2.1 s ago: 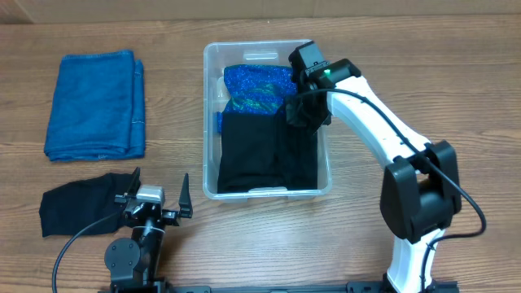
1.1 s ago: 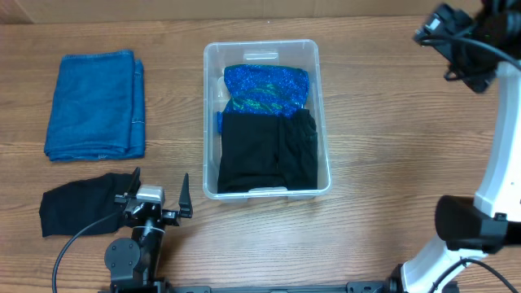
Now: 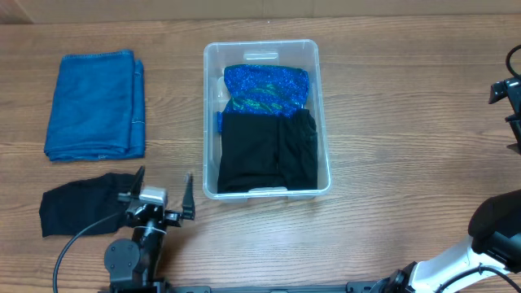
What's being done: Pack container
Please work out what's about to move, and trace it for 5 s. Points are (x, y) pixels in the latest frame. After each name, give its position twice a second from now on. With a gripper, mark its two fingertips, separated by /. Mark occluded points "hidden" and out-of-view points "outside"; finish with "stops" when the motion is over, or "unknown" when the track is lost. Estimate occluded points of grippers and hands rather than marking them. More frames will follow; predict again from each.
small black cloth: (92, 203) (92, 203) (92, 203) (92, 203) (92, 203) (93, 202) (99, 197) (109, 194) (70, 167) (133, 133) (223, 97)
robot's left gripper: (145, 168)/(189, 175) (150, 152)/(194, 167) (109, 164)/(145, 137) (101, 222)/(107, 189) (100, 240)/(104, 204) (87, 235)/(90, 200) (91, 210)/(92, 188) (105, 202)/(105, 201) (70, 173)/(70, 172) (147, 96)/(149, 96) (255, 98)/(258, 97)

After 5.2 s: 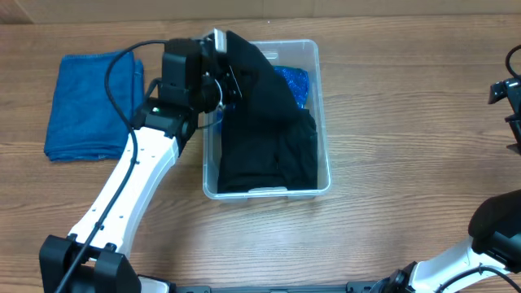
robot's left gripper: (252, 74)/(254, 73) (254, 60)/(256, 58) (260, 70)/(261, 65) (273, 45)/(279, 11) (258, 66)/(290, 52) (251, 71)/(251, 71) (266, 105)/(266, 105) (272, 64)/(272, 64) (285, 102)/(285, 102) (274, 96)/(274, 96) (276, 101)/(276, 101)

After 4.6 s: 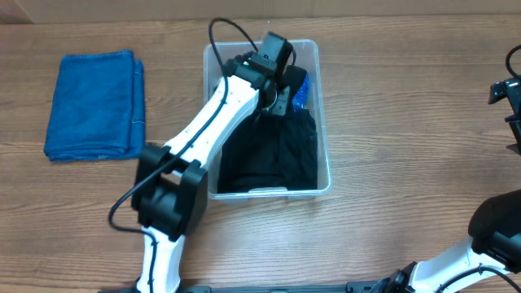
folded blue jeans: (96, 106) (96, 106) (96, 106) (96, 106) (96, 106) (96, 106) (98, 105) (121, 94) (143, 78) stops
robot's left gripper: (272, 105)/(272, 105) (282, 80)/(282, 80) (281, 86)/(281, 86) (269, 57)/(285, 58) (80, 59)/(129, 43) (29, 124)/(66, 107) (43, 133)/(76, 118) (104, 123)/(127, 109) (93, 95)/(117, 79) (105, 98)/(129, 81) (115, 91)/(126, 82)

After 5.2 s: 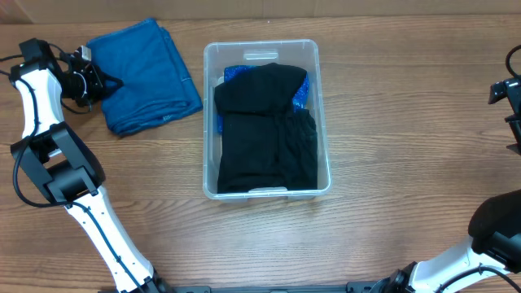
folded blue jeans: (144, 77) (119, 44) (225, 53) (274, 91) (288, 95) (297, 89) (303, 89) (299, 108) (277, 114) (267, 117) (266, 118)
robot's left gripper: (120, 87)/(122, 85) (96, 39)/(99, 37) (190, 24)/(193, 22) (261, 75)/(266, 73) (280, 83)/(285, 82) (295, 69)/(300, 67) (292, 74)/(297, 73) (276, 96)/(282, 94) (247, 107)/(256, 104) (215, 81)/(244, 74) (242, 106)/(242, 106)

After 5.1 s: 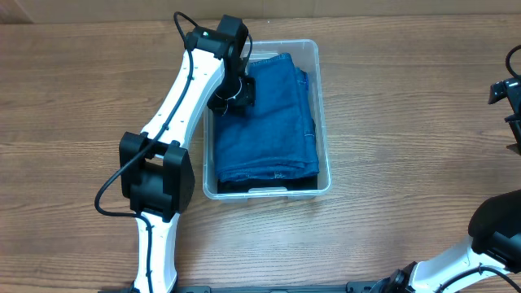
robot's left gripper: (244, 113)/(244, 113) (254, 105)/(254, 105) (283, 151)/(283, 151) (275, 141)/(275, 141) (280, 164)/(280, 164) (263, 78)/(263, 78) (280, 70)/(280, 70) (276, 78)/(276, 78) (249, 55)/(290, 58) (186, 94)/(243, 114) (198, 178)/(241, 198)

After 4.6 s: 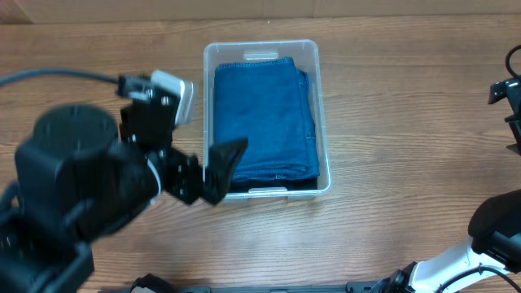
robot's left gripper: (190, 115)/(245, 141) (198, 190)/(241, 206) (212, 180)/(246, 209) (162, 166)/(205, 185) (153, 167)/(196, 179) (145, 168)/(190, 177) stops
robot's right gripper: (492, 106)/(513, 148) (492, 107)/(513, 148) (492, 107)/(513, 148) (492, 107)/(513, 148) (492, 107)/(513, 148) (492, 107)/(513, 148) (494, 105)/(514, 147) outside (487, 141)/(516, 177) (390, 155)/(423, 155) (385, 157)/(423, 155)

